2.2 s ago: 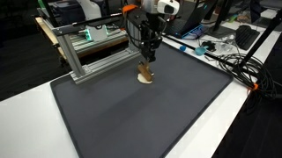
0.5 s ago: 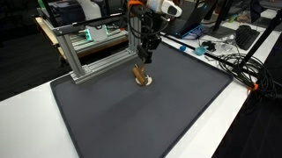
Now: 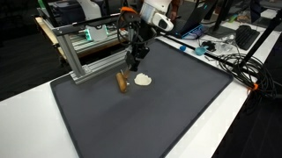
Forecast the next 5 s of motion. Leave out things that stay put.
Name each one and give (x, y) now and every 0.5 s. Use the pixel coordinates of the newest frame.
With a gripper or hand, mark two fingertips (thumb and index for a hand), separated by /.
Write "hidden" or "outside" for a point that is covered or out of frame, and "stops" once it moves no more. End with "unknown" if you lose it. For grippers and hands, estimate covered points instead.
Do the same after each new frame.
wooden dough roller: (123, 80) (135, 65) (138, 39) (139, 22) (135, 24) (132, 25) (129, 27) (126, 30) (124, 30) (123, 27) (122, 28)
human hand: (170, 18)/(172, 21) (172, 18)/(173, 21) (172, 16)/(173, 19) (172, 15)/(173, 18) (174, 14)/(175, 17) (176, 14)/(177, 17) stops
gripper: (135, 64)/(132, 59) (140, 46)/(139, 40) outside outside outside outside (124, 2)/(132, 1) (120, 10)/(128, 8) (116, 11)/(123, 8) (116, 3)/(123, 1) (116, 6)/(122, 4)

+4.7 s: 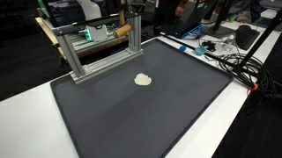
wooden dough roller: (123, 26) (121, 29) (120, 30) (121, 29) (121, 31) (120, 31) (119, 31) (119, 31) stops
gripper: (116, 3)/(122, 1) (116, 8)/(122, 6) (116, 8)/(127, 5) (112, 7)/(126, 3) (115, 8)/(127, 2) (114, 10)/(127, 6) (113, 7)/(126, 6) (115, 7)/(128, 3) (114, 8)/(128, 3) (114, 6)/(127, 0) (113, 6)/(124, 0)

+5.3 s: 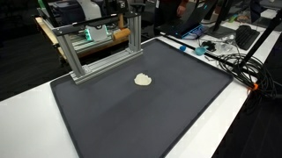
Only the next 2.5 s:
gripper: (114, 5)/outside (115, 5)/outside (114, 8)/outside (105, 9)/(115, 5) (100, 5)/(112, 1) unknown

